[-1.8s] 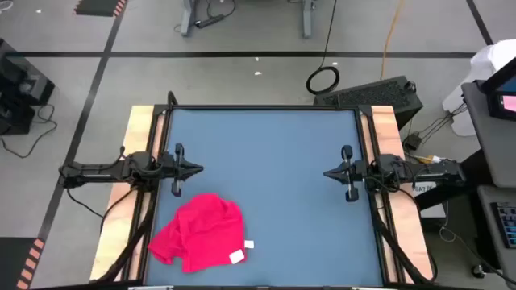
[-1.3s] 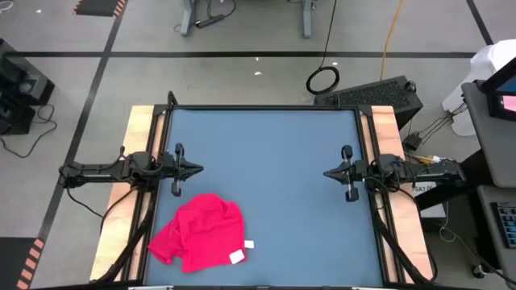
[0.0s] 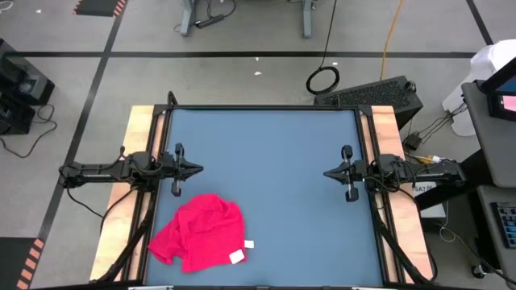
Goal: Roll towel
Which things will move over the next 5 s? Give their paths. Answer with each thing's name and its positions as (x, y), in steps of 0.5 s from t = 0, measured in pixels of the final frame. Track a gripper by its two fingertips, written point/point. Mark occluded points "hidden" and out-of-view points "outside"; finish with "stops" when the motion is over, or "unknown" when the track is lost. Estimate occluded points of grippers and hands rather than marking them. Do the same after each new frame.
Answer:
robot's left gripper: (203, 168)/(203, 170) (203, 168)/(203, 170) (203, 168)/(203, 170) (203, 168)/(203, 170) (203, 168)/(203, 170) (201, 164)/(201, 166) (191, 153)/(191, 154) (195, 146)/(195, 147) (218, 170)/(218, 171) (232, 202)/(232, 203) (237, 234)/(235, 242)
robot's right gripper: (324, 174)/(324, 174) (324, 174)/(324, 174) (324, 174)/(324, 174) (324, 174)/(324, 174) (324, 174)/(324, 174) (324, 174)/(324, 174) (324, 173)/(324, 173) (324, 175)/(324, 175) (330, 165)/(330, 165) (324, 168)/(324, 168) (307, 193)/(307, 193)

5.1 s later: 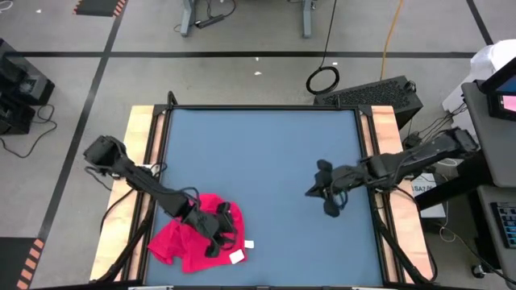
pink towel: (202, 234) (202, 234) (203, 233) (215, 229) (233, 215) (248, 201) (257, 190) (257, 186) (256, 185) (263, 186) (268, 190)
robot's left gripper: (239, 233)/(237, 243) (245, 237)/(239, 251) (246, 236)/(246, 237) (271, 200)/(271, 201) (277, 169)/(277, 169) (282, 148)/(282, 148) (278, 137)/(278, 137) (276, 133)/(276, 133) (263, 135)/(263, 135) (248, 139)/(248, 139) (260, 152)/(260, 152)
robot's right gripper: (305, 197)/(305, 197) (294, 214)/(294, 214) (281, 229)/(281, 229) (276, 212)/(276, 212) (287, 201)/(288, 196) (273, 222)/(275, 210) (274, 228)/(274, 216) (270, 210)/(272, 204) (279, 197)/(279, 197) (305, 199)/(305, 199) (313, 215)/(313, 213)

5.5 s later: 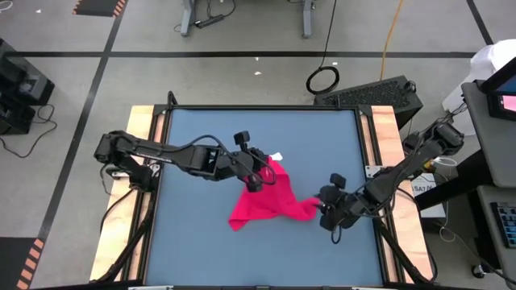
pink towel: (270, 196) (270, 197) (270, 198) (272, 197) (275, 194) (277, 191) (278, 188) (278, 187) (275, 188) (269, 184) (282, 185)
robot's left gripper: (269, 156)/(269, 156) (279, 164)/(279, 164) (282, 166)/(282, 166) (271, 170)/(272, 174) (251, 184)/(253, 191) (246, 177)/(249, 183) (253, 158)/(256, 163) (258, 159)/(259, 161) (248, 183)/(248, 183) (234, 140)/(234, 140) (245, 151)/(246, 153)
robot's right gripper: (310, 202)/(312, 195) (290, 185)/(296, 172) (286, 177)/(290, 171) (295, 173)/(295, 172) (305, 166)/(306, 166) (312, 164)/(312, 164) (316, 164)/(316, 164) (316, 168)/(316, 168) (327, 166)/(327, 166) (333, 133)/(333, 133) (329, 141)/(329, 141)

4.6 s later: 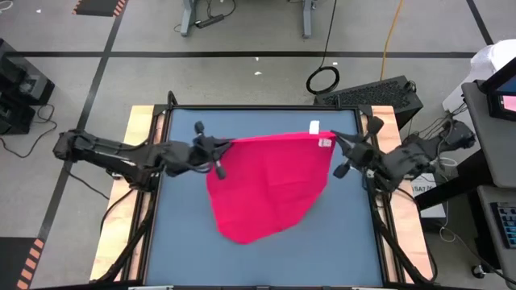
pink towel: (268, 183) (285, 185) stops
robot's left gripper: (237, 139)/(237, 140) (243, 150)/(245, 154) (239, 145)/(241, 154) (242, 152)/(242, 160) (245, 152)/(244, 159) (243, 156)/(243, 156) (243, 168)/(243, 168) stops
robot's right gripper: (333, 130)/(333, 130) (328, 144)/(328, 144) (326, 147)/(326, 147) (325, 151)/(325, 151) (325, 151)/(325, 151) (322, 159)/(322, 159) (329, 171)/(329, 171) (333, 179)/(334, 178) (337, 198)/(338, 188) (338, 199)/(338, 190) (343, 200)/(345, 193)

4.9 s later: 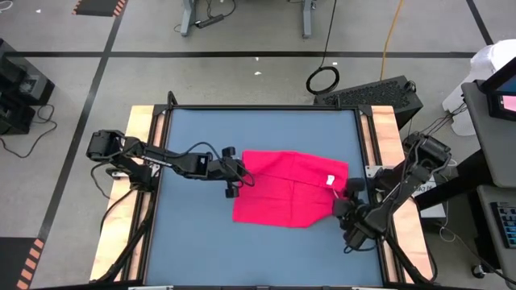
robot's right gripper: (340, 198)/(341, 191) (334, 216)/(334, 211) (334, 209)/(334, 208) (334, 206)/(334, 206) (340, 190)/(340, 188) (340, 204)/(342, 196) (341, 211)/(342, 206) (340, 213)/(341, 211) (342, 224)/(342, 223) (346, 239)/(347, 237) (327, 221)/(329, 212)

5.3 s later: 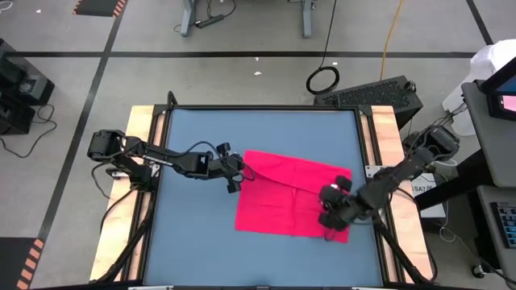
pink towel: (293, 196) (293, 196) (293, 196) (293, 196) (293, 196) (293, 196) (284, 192) (272, 188) (261, 168) (263, 175) (263, 180)
robot's left gripper: (244, 165)/(244, 165) (244, 167)/(244, 167) (244, 169)/(244, 169) (244, 169)/(244, 169) (244, 169)/(244, 169) (244, 169)/(244, 169) (231, 156)/(231, 156) (212, 134)/(212, 134) (205, 123)/(205, 123) (216, 142)/(216, 142) (217, 166)/(217, 166)
robot's right gripper: (319, 201)/(320, 198) (331, 198)/(332, 195) (345, 196)/(348, 186) (347, 200)/(350, 191) (345, 196)/(347, 190) (345, 192)/(345, 192) (335, 174)/(335, 174) (319, 141)/(319, 141) (313, 125)/(313, 125) (315, 141)/(315, 141) (314, 159)/(314, 159)

